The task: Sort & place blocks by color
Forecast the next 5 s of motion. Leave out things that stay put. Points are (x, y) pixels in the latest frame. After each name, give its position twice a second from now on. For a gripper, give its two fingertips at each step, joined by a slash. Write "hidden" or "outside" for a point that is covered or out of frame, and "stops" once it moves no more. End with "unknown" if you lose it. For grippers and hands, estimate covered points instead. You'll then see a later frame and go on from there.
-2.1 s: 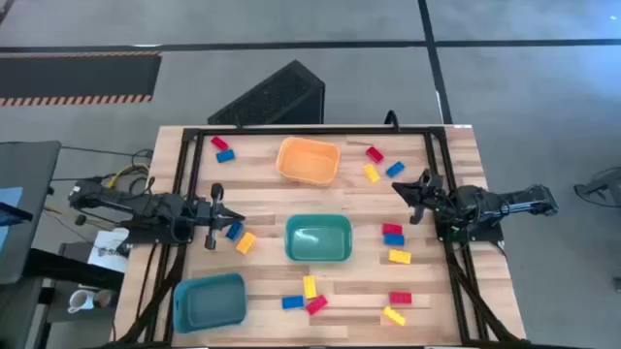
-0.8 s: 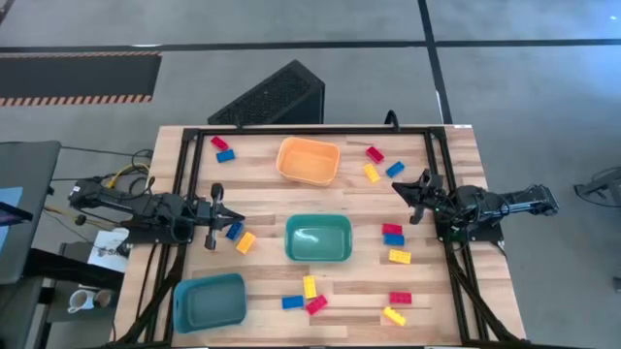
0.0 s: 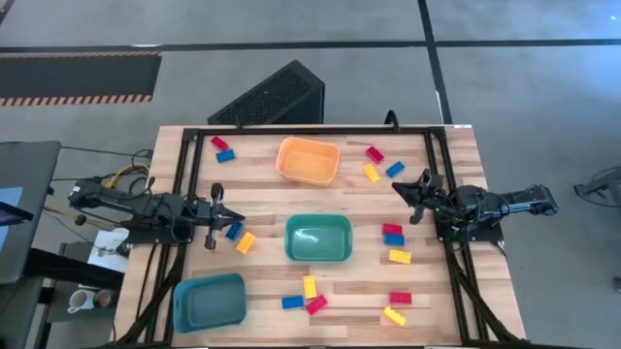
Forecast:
robot's left gripper: (244, 219)/(244, 219) (244, 219)/(244, 219) (244, 219)/(244, 219) (244, 219)/(244, 219) (244, 215)/(244, 215) (240, 192)/(240, 192) (237, 180)/(242, 185) (231, 203)/(241, 215) (229, 222)/(240, 231) (226, 222)/(237, 231) (232, 219)/(243, 228)

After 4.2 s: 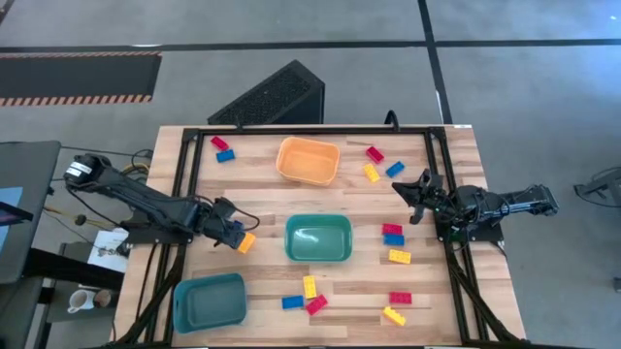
blue block: (235, 231) hidden hidden hidden hidden (281, 229) (299, 232) (303, 231) (308, 231) stops
robot's left gripper: (227, 222)/(238, 231) (227, 221)/(237, 230) (231, 219)/(242, 228) (228, 223)/(238, 232) (257, 204)/(261, 209) (283, 229)/(285, 236) (306, 227)/(307, 234) (314, 217)/(314, 237) (320, 213)/(319, 232) (316, 215)/(315, 233) (315, 212)/(315, 229)

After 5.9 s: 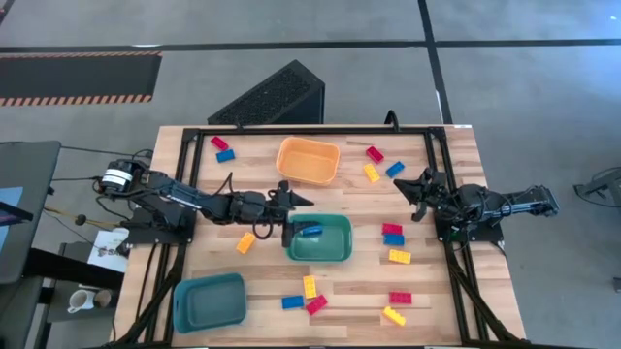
yellow block: (372, 173) (372, 173) (372, 173) (372, 173) (372, 173) (372, 173) (372, 173) (372, 173) (365, 168) (344, 157) (324, 155)
robot's left gripper: (314, 205)/(316, 221) (315, 204)/(317, 221) (315, 202)/(318, 218) (296, 194)/(299, 212) (287, 191)/(288, 209) (259, 184)/(260, 202) stops
robot's right gripper: (394, 181)/(394, 180) (393, 181)/(394, 180) (392, 182)/(392, 181) (396, 176)/(396, 175) (386, 173)/(387, 171) (378, 162)/(390, 155) (368, 169)/(381, 162) (367, 177)/(378, 169) (366, 174)/(371, 170) (342, 160)/(345, 157) (319, 161)/(324, 154)

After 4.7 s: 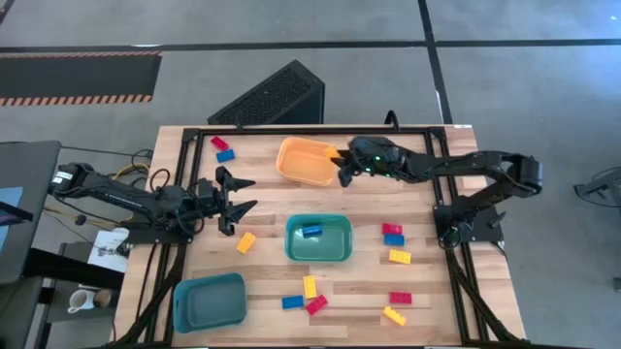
yellow block: (333, 154) (318, 155) (318, 161) (317, 167) stops
robot's left gripper: (255, 183)/(257, 201) (256, 183)/(258, 201) (256, 183)/(258, 201) (252, 175)/(260, 188) (254, 175)/(262, 186) (221, 140)/(236, 145) (218, 135)/(233, 139) (212, 137)/(229, 140) (213, 137)/(230, 140) (222, 146)/(237, 149) (222, 140)/(234, 144)
robot's right gripper: (330, 159)/(334, 154) (315, 161)/(321, 154) (318, 164)/(325, 155) (330, 192)/(333, 181) (347, 186)/(351, 177) (348, 183)/(352, 175) (347, 187)/(351, 178) stops

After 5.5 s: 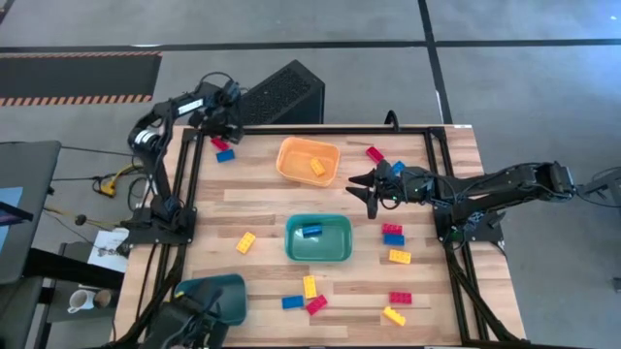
red block: (219, 143) (232, 148) (241, 150) (245, 150) (245, 150) (245, 150) (245, 150) (245, 150) (244, 151) (255, 128) (245, 218)
blue block: (225, 156) (233, 163) (237, 166) stops
robot's left gripper: (213, 140)/(220, 143) (219, 149)/(225, 152) (246, 146)/(251, 151) (253, 134)/(262, 141) (251, 128)/(262, 134) (243, 138)/(256, 141) (238, 142)/(251, 143) (239, 152)/(252, 152) (241, 156)/(251, 157) (249, 140)/(254, 142) (245, 221)/(247, 227)

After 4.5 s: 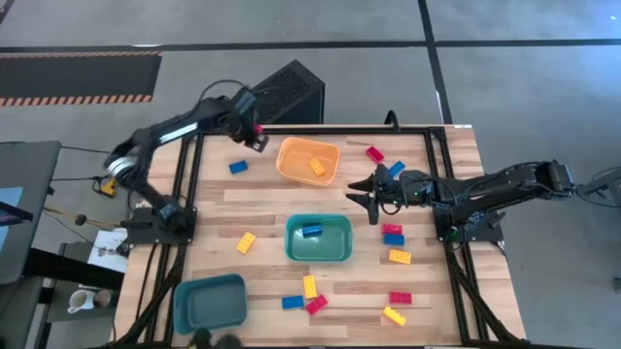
red block: (255, 128) (245, 218) (225, 279) (220, 290) stops
robot's left gripper: (249, 140)/(254, 142) (245, 221)/(247, 227) (212, 286)/(212, 293) (211, 288)/(215, 307) (243, 233)/(246, 250) (253, 221)/(253, 229) (253, 193)/(254, 196) (263, 197)/(264, 203) stops
robot's right gripper: (345, 196)/(348, 186) (345, 195)/(348, 186) (345, 195)/(348, 186) (345, 196)/(348, 187) (345, 195)/(348, 186) (347, 180)/(351, 172) (366, 154)/(374, 149) (372, 158)/(384, 151) (369, 155)/(380, 149) (364, 160)/(372, 155) (367, 158)/(371, 155)

